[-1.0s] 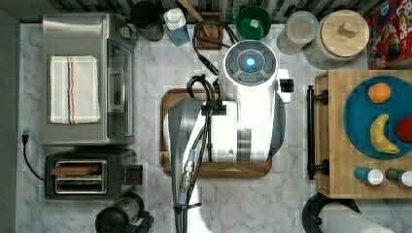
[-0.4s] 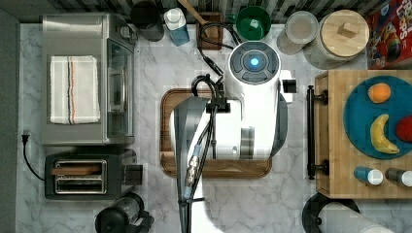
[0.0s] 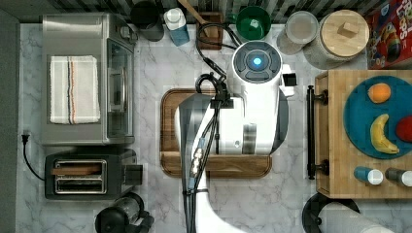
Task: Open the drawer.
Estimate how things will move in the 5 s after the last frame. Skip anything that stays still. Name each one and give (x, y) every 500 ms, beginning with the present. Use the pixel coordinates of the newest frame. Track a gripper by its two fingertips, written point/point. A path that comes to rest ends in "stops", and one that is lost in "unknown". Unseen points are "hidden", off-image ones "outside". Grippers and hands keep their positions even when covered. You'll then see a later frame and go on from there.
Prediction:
gripper: (256, 112)/(230, 93) (270, 119)/(240, 110) (291, 127)/(261, 124) (312, 122)/(281, 120) (328, 114)/(296, 113) (327, 113)/(295, 113) (322, 117)/(292, 117) (318, 116)/(290, 116) (321, 122)/(294, 121) (316, 122)/(289, 121) (316, 123)/(288, 120)

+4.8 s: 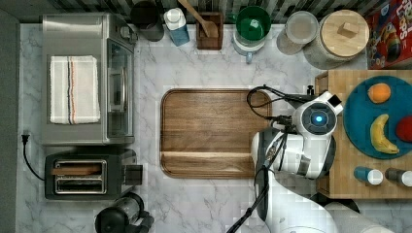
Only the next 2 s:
wooden drawer with black handle: (362, 134) (355, 134) (331, 134) (314, 134) (305, 134)
gripper: (316, 123)/(289, 121) (310, 124)/(283, 121) (280, 120)/(253, 117) (252, 120)/(226, 117) (252, 121)/(227, 117)

